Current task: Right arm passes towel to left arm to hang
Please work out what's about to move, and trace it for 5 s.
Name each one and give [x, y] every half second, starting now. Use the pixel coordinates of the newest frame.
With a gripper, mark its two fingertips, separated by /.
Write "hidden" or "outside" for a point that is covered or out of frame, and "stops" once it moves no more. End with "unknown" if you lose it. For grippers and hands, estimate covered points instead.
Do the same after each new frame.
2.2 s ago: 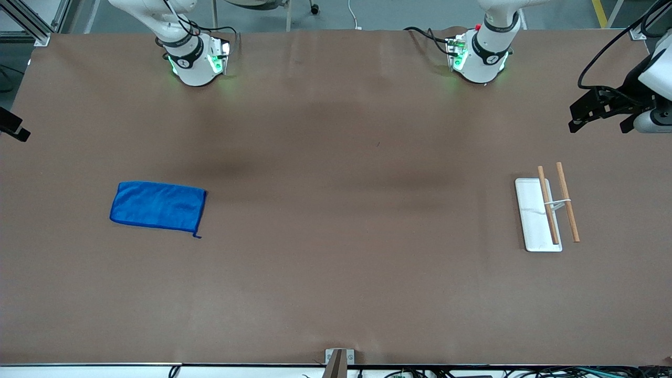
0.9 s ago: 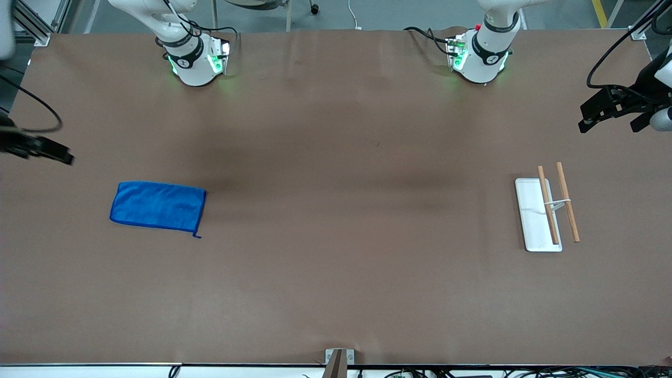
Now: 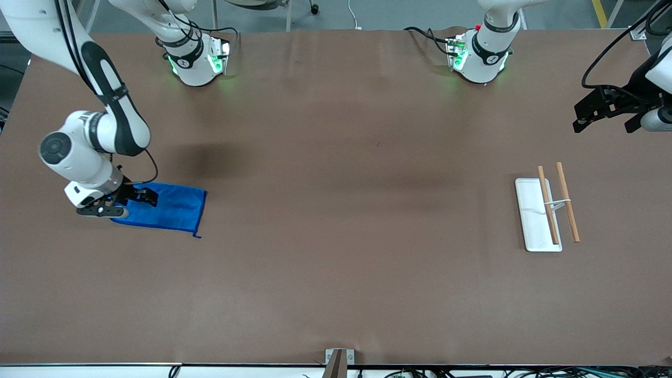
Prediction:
blue towel: [159, 207] [159, 207] [159, 204] [159, 200] [172, 198] [237, 197] [295, 174] [353, 150] [360, 146] stops
robot's left gripper: [576, 130]/[623, 130] [571, 136]/[617, 137] [558, 133]/[605, 136] [559, 133]/[605, 136] [557, 134]/[604, 136] [534, 130]/[577, 139] [486, 154]/[507, 173] [443, 164]/[445, 179] [400, 166]/[397, 172] [385, 162]/[380, 166] [382, 154]/[375, 157]
robot's right gripper: [125, 202]/[152, 203] [138, 203]/[162, 203] [148, 204]/[154, 205] [136, 194]/[138, 194] [156, 194]/[158, 193] [230, 192]/[231, 191] [299, 171]/[300, 171] [350, 144]/[351, 144] [356, 140]/[357, 140] stops

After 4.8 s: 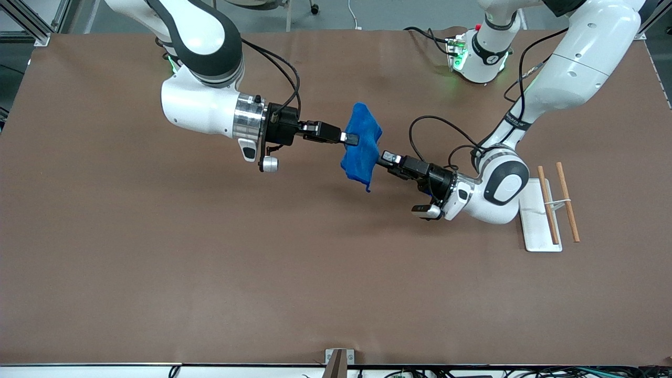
blue towel: [361, 145] [361, 145] [361, 145] [363, 147] [371, 157] [450, 205] [498, 202] [546, 196] [565, 201] stops
robot's left gripper: [383, 154]/[376, 158] [374, 151]/[367, 154] [375, 153]/[369, 156] [373, 156]/[372, 156] [390, 167]/[390, 167] [441, 179]/[441, 179] [492, 183]/[492, 182] [554, 187]/[554, 187] [600, 189]/[600, 189] [608, 191]/[609, 191] [613, 189]/[614, 189]
robot's right gripper: [357, 140]/[358, 140] [357, 140]/[358, 140] [357, 140]/[358, 140] [357, 140]/[358, 140] [354, 143]/[356, 142] [285, 170]/[296, 168] [162, 189]/[187, 188] [58, 174]/[93, 179] outside/[19, 136] outside/[17, 135] outside/[27, 132]

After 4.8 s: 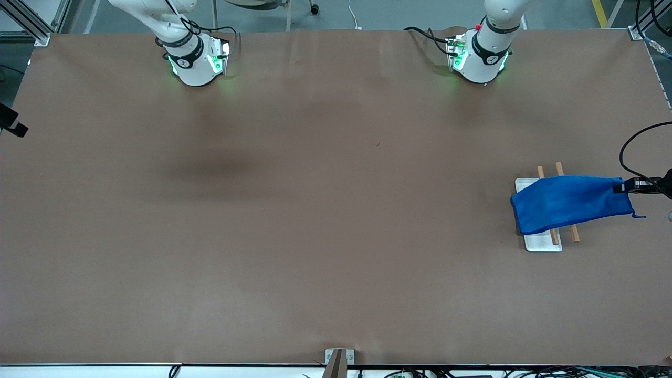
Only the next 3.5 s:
blue towel: [569, 202] [568, 200] [561, 200] [545, 202] stops
robot's left gripper: [614, 190]/[615, 190] [615, 189]/[616, 189] [614, 193]/[616, 193] [620, 195]/[637, 197] [618, 201]/[646, 200] [595, 180]/[630, 178] [575, 158]/[618, 159] [557, 124]/[605, 125]

